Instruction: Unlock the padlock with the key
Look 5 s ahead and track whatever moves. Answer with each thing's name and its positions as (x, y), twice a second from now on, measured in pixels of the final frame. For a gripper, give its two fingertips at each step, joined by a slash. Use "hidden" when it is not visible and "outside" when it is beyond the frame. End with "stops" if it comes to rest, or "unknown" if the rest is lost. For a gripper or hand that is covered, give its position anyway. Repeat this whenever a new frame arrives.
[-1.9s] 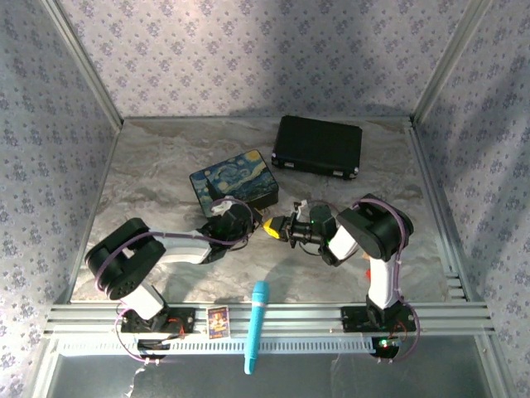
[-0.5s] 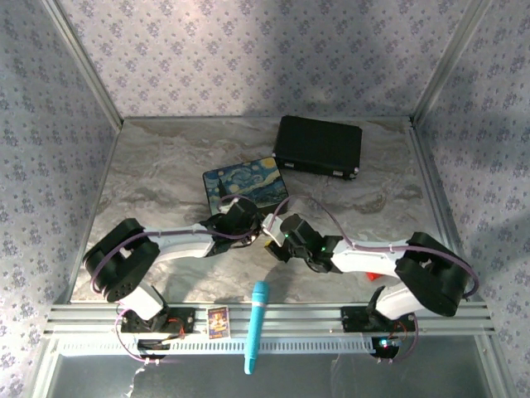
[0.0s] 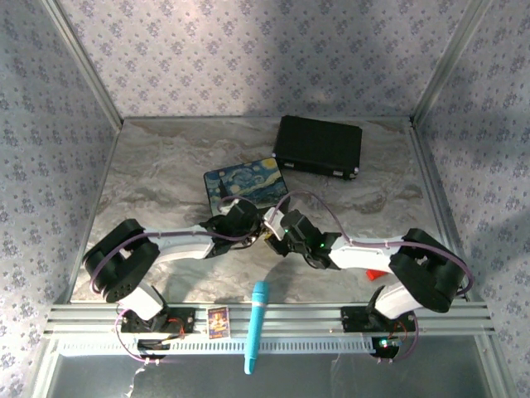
Starry Night painted box: (247, 192) (246, 192) (247, 193) (247, 195) (248, 197) (246, 198) (243, 194) (240, 193) (233, 197) stops
small brass padlock: (259, 230) (260, 228) (261, 229) (262, 231) (261, 234) (257, 238) (248, 238) hidden hidden hidden hidden
small silver key: hidden hidden hidden hidden (267, 244) (260, 249) (248, 248) hidden hidden hidden hidden
robot's left gripper: (264, 226)/(266, 224) (265, 226)/(266, 224) (266, 225)/(267, 222) (266, 226)/(267, 223) (263, 233)/(265, 231) (259, 239)/(261, 238) (244, 237)/(247, 237) (241, 237)/(244, 237) (238, 242)/(242, 242) (229, 238)/(234, 238) (228, 238)/(235, 238)
robot's right gripper: (268, 236)/(274, 230) (269, 233)/(271, 232) (271, 232)/(272, 232) (272, 233)/(273, 233) (283, 220)/(290, 221) (281, 201)/(297, 203) (270, 202)/(287, 201) (268, 202)/(285, 201) (266, 202)/(282, 201) (259, 205)/(275, 204) (260, 205)/(276, 204)

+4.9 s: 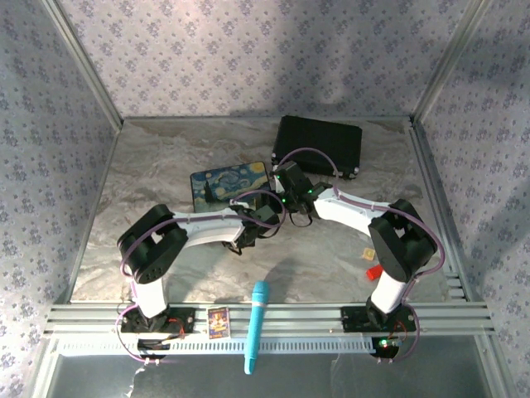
small brass padlock: hidden hidden hidden hidden hidden (232, 238) (230, 240) (228, 239) (235, 239) (242, 238) (247, 237)
small silver key: hidden hidden hidden hidden hidden (227, 247) (225, 247) hidden hidden hidden (244, 249)
robot's left gripper: (228, 237)/(235, 237) (228, 241)/(233, 242) (224, 241)/(233, 241) (224, 248)/(233, 250) (215, 235)/(244, 236) (192, 237)/(217, 222) (187, 237)/(208, 219) (187, 240)/(208, 222) (186, 240)/(207, 222) (191, 212)/(222, 212) (215, 209)/(233, 226)
robot's right gripper: (260, 205)/(276, 204) (259, 206)/(275, 206) (259, 206)/(275, 205) (259, 206)/(275, 206) (263, 201)/(288, 200) (245, 224)/(266, 217) (229, 245)/(245, 238) (225, 244)/(240, 237) (232, 240)/(240, 238) (244, 241)/(247, 241) (247, 239)/(248, 240)

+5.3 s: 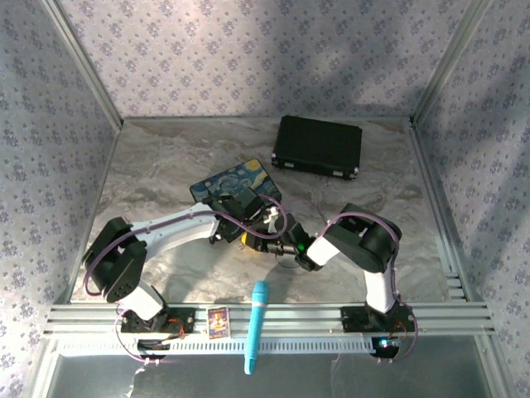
Starry Night painted box: (236, 196) (235, 192) (233, 191) (230, 191) (225, 190) (219, 188) stops
small brass padlock: (247, 235) hidden hidden (267, 225) (287, 225) (307, 231) stops
small silver key: (242, 247) hidden hidden hidden (282, 234) (302, 240) stops
robot's left gripper: (221, 215)/(231, 229) (223, 212)/(231, 225) (223, 211)/(232, 224) (216, 209)/(232, 227) (193, 207)/(219, 220) (169, 208)/(198, 216) (163, 207)/(193, 212) (149, 203)/(181, 197) (122, 204)/(150, 190) (132, 200)/(159, 190) (142, 194)/(169, 187)
robot's right gripper: (244, 237)/(246, 237) (247, 227)/(248, 228) (256, 211)/(257, 212) (262, 223)/(263, 224) (286, 226)/(288, 227) (304, 234)/(311, 236) (307, 235)/(318, 237) (311, 203)/(333, 201) (362, 188)/(387, 191) (364, 190)/(388, 193) (357, 188)/(385, 190)

